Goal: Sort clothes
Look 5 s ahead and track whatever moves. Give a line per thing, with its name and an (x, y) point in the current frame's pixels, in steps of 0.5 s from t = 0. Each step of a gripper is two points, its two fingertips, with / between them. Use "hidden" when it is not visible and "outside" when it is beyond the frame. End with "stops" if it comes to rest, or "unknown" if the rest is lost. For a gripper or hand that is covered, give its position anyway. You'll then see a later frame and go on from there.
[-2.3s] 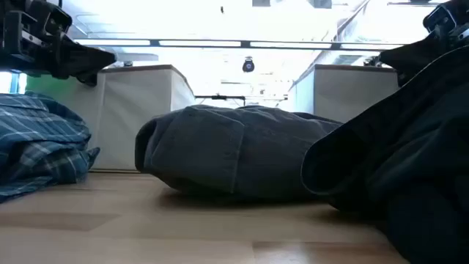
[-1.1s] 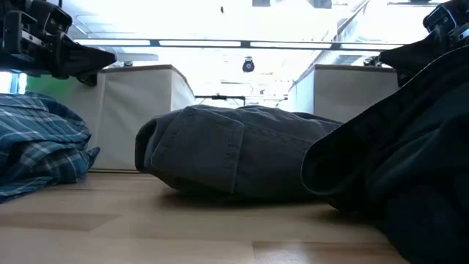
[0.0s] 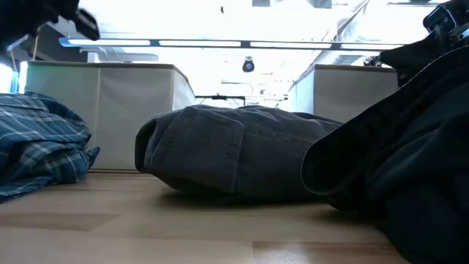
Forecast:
blue plaid shirt: (41, 145) (41, 145) (41, 145) (41, 145) (55, 133) (78, 114) (101, 94) (133, 43) (147, 33) (107, 41) (64, 50)
robot's left gripper: outside outside (50, 28)/(50, 28) outside/(2, 87) outside (37, 155)/(39, 155) outside outside outside (124, 44)/(124, 44) (127, 74)/(132, 73)

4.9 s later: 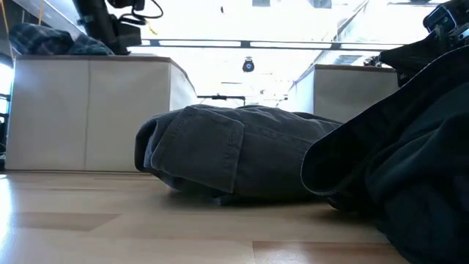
robot's left gripper: (121, 78)/(124, 78) (111, 61)/(120, 59) (106, 133)/(107, 134) (127, 72)/(130, 73) (146, 17)/(149, 11) outside outside outside outside outside outside
robot's right gripper: (377, 59)/(377, 59) (377, 59)/(377, 59) (377, 59)/(377, 59) (377, 59)/(377, 59) (377, 59)/(377, 59) (377, 59)/(377, 59) (377, 59)/(377, 59) (377, 59)/(377, 59) (377, 58)/(377, 59) (377, 59)/(377, 59) (378, 46)/(378, 46)

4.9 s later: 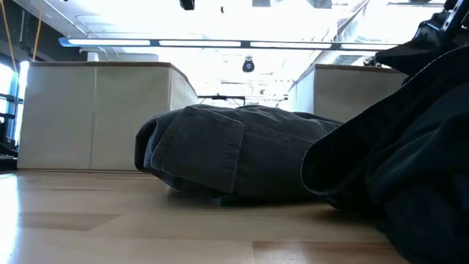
black garment: (403, 161) (403, 161) (403, 161) (404, 166) (393, 161) (317, 61) (255, 44) (240, 47) (235, 61) (221, 54) (173, 41)
robot's left gripper: outside outside outside outside outside outside outside outside (231, 3)/(240, 0) (233, 3)/(233, 3) outside
robot's right gripper: (374, 58)/(374, 58) outside outside outside outside outside outside outside (239, 15)/(239, 15) outside/(239, 11) outside

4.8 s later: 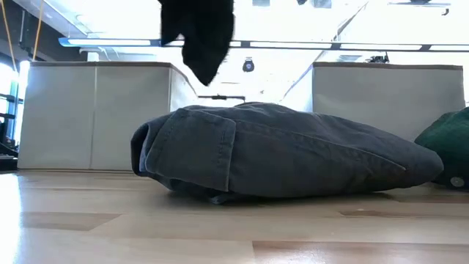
black garment: (201, 34) (132, 53) (136, 73) hidden hidden hidden hidden hidden hidden hidden hidden
dark gray cargo pants: (273, 153) (273, 153) (273, 153) (273, 153) (273, 153) (273, 155) (227, 156) (248, 89) (236, 89) (192, 161) (191, 157)
robot's left gripper: outside (142, 14)/(143, 14) (141, 82)/(146, 82) (159, 52)/(168, 47) (154, 73)/(163, 71) (163, 14)/outside (151, 2)/outside outside (228, 20)/outside (191, 150)/(174, 154) (167, 167)/(165, 167)
robot's right gripper: outside outside outside (283, 6)/(273, 23) (271, 63)/(255, 72) (284, 116)/(263, 125) (259, 228)/(248, 218) (245, 46)/(244, 49) (233, 41)/(232, 44) (196, 118)/(196, 120) (207, 114)/(207, 127)

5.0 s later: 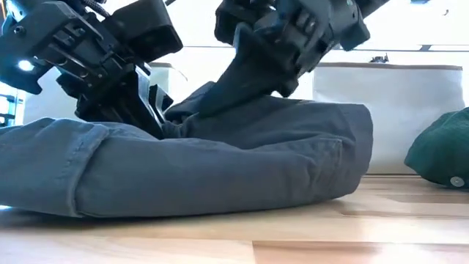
dark gray cargo pants: (191, 157) (167, 113) (149, 61) (142, 46) (135, 61) hidden hidden hidden hidden hidden hidden
beige fabric bin: (108, 117) (108, 117) (108, 117) (108, 117) (108, 117) (107, 117) (106, 117) (106, 117) (113, 117) (116, 117) (125, 117)
robot's left gripper: (167, 167)/(165, 167) (177, 8)/(176, 6) outside outside (143, 38)/(144, 38) (110, 113)/(112, 113) (147, 55)/(157, 47) (128, 92)/(135, 95) (145, 134)/(148, 135) (145, 59)/(148, 59) (130, 135)/(130, 135)
robot's right gripper: (207, 114)/(207, 127) (287, 16)/(286, 25) (325, 45)/(326, 49) (324, 52)/(326, 55) (312, 61)/(316, 61) (303, 66)/(308, 66) (301, 63)/(306, 64) (298, 66)/(303, 66) stops

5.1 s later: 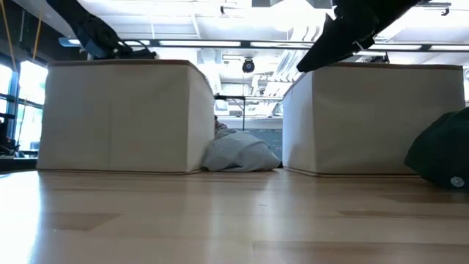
green shirt: (443, 150) (442, 154) (442, 157) (400, 154) (292, 109) (268, 110) (287, 127) (280, 124) (215, 76) (160, 28) hidden
robot's left gripper: (136, 138)/(137, 138) (158, 64)/(158, 64) (160, 30)/(160, 30) (173, 28)/(173, 28) outside (268, 3)/(265, 5) (264, 89)/(259, 90) (241, 128)/(237, 128) outside outside (129, 53)/(132, 53)
robot's right gripper: (298, 69)/(302, 70) (425, 42)/(423, 56) outside (389, 135)/(389, 136) (268, 11)/(268, 12) (261, 50)/(261, 51) (263, 69)/(263, 70) (260, 45)/(259, 56) (297, 40)/(297, 52) (302, 48)/(302, 57) (302, 50)/(302, 59)

